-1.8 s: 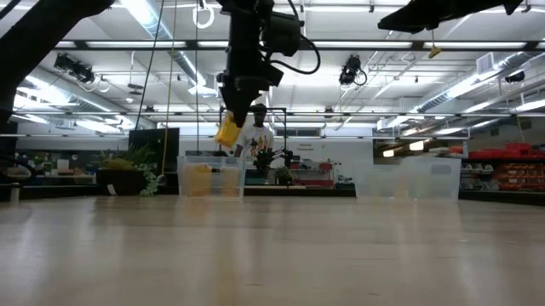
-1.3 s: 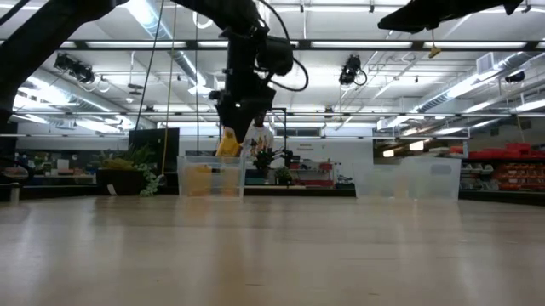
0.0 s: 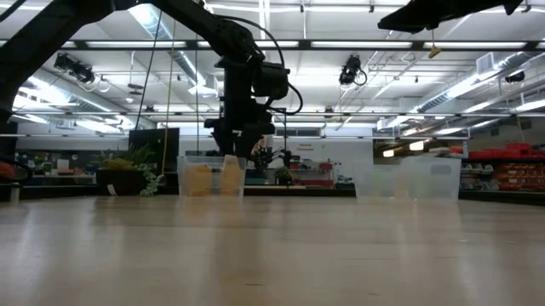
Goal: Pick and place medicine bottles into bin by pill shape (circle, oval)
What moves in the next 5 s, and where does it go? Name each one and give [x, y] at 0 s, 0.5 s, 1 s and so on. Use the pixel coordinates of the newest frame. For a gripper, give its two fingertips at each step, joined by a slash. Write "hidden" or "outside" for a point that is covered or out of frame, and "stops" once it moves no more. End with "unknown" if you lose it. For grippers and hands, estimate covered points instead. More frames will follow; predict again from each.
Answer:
robot's left gripper: [229, 164]/[243, 168] [227, 163]/[241, 168] [239, 131]/[252, 133] [242, 105]/[248, 101] [201, 59]/[205, 43] [66, 49]/[56, 43] outside outside outside outside outside

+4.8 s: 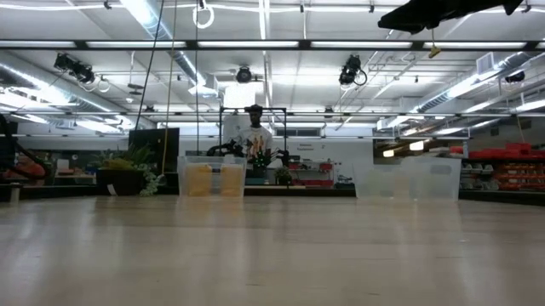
pale yellow medicine bottle: hidden hidden hidden [49, 167] [133, 166] [232, 161] [285, 152] [303, 166] [291, 179] [277, 180] [263, 181]
robot's left gripper: outside outside outside outside [136, 170]/[139, 170] [230, 165]/[235, 163] [283, 147]/[289, 144] [307, 168]/[313, 165] [281, 187]/[287, 185] [274, 167]/[279, 164] [258, 179]/[262, 177]

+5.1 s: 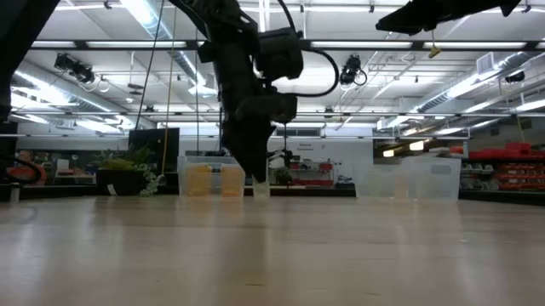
robot's left gripper: [259, 183]/[263, 182] [260, 188]/[267, 186] [257, 172]/[263, 168] [244, 134]/[247, 133] [236, 127]/[239, 127] [221, 112]/[221, 110] [214, 101]/[212, 100] [209, 93]/[205, 92] [188, 94]/[184, 94] [172, 88]/[167, 87] [166, 75]/[160, 70]
robot's right gripper: [379, 24]/[375, 28] [379, 24]/[375, 28] [374, 34]/[371, 38] [366, 46]/[362, 50] [344, 46]/[340, 50] [332, 57]/[329, 62] [308, 53]/[307, 60] [274, 69]/[276, 75] [243, 99]/[248, 103] [235, 136]/[241, 137] [241, 149]/[246, 148]

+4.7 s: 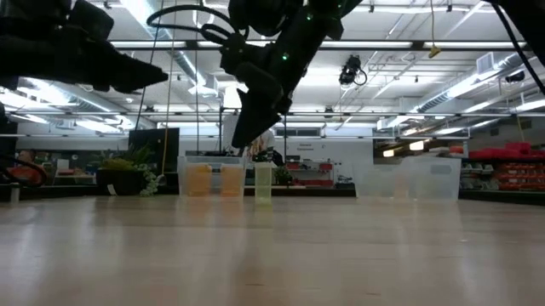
pale yellow medicine bottle: [263, 182] [263, 182] [263, 182] [263, 182] [265, 180] [272, 172] [278, 165] [299, 157] [329, 150] [360, 146] [379, 142]
robot's right gripper: [237, 143]/[242, 144] [244, 154]/[251, 153] [253, 168]/[261, 168] [255, 170]/[263, 171] [261, 172]/[266, 172] [266, 168]/[271, 168] [273, 154]/[278, 155] [295, 148]/[300, 147] [322, 143]/[328, 141] [358, 143]/[365, 138] [375, 138]/[382, 132]

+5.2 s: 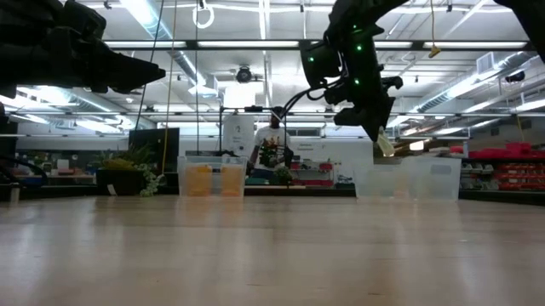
pale yellow medicine bottle: [383, 141] [386, 140] [388, 149] [390, 157] [390, 157] [397, 156] [398, 170] [398, 176] [398, 180] stops
robot's right gripper: [376, 138]/[382, 132] [379, 137]/[385, 131] [385, 152]/[391, 144] [389, 168]/[395, 160] [382, 151]/[389, 145] [391, 147]/[400, 145] [388, 160]/[397, 158] [390, 167]/[399, 165] [389, 167]/[400, 165] [384, 165]/[394, 163] [376, 137]/[385, 138]

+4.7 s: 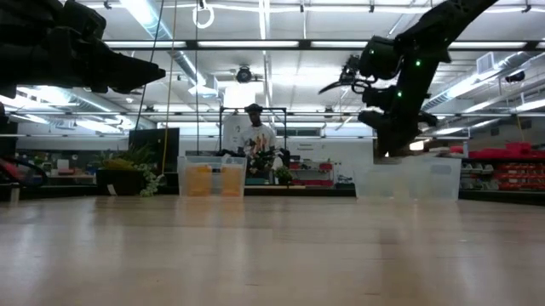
robot's left gripper: [166, 74]/[159, 69] [166, 74]/[159, 69] [166, 74]/[159, 69] [166, 74]/[159, 69] [166, 74]/[159, 69] [166, 72]/[160, 61] [167, 87]/[167, 80] [165, 96]/[160, 86] [151, 90]/[145, 78] [148, 86]/[141, 74] [148, 79]/[140, 66]
robot's right gripper: [381, 158]/[391, 157] [373, 119]/[381, 121] [373, 78]/[375, 83] [392, 67]/[391, 69] [405, 69]/[404, 71] [407, 83]/[407, 85] [407, 93]/[406, 95] [407, 102]/[407, 103] [408, 106]/[408, 107] [410, 107]/[410, 108] [411, 117]/[411, 119]

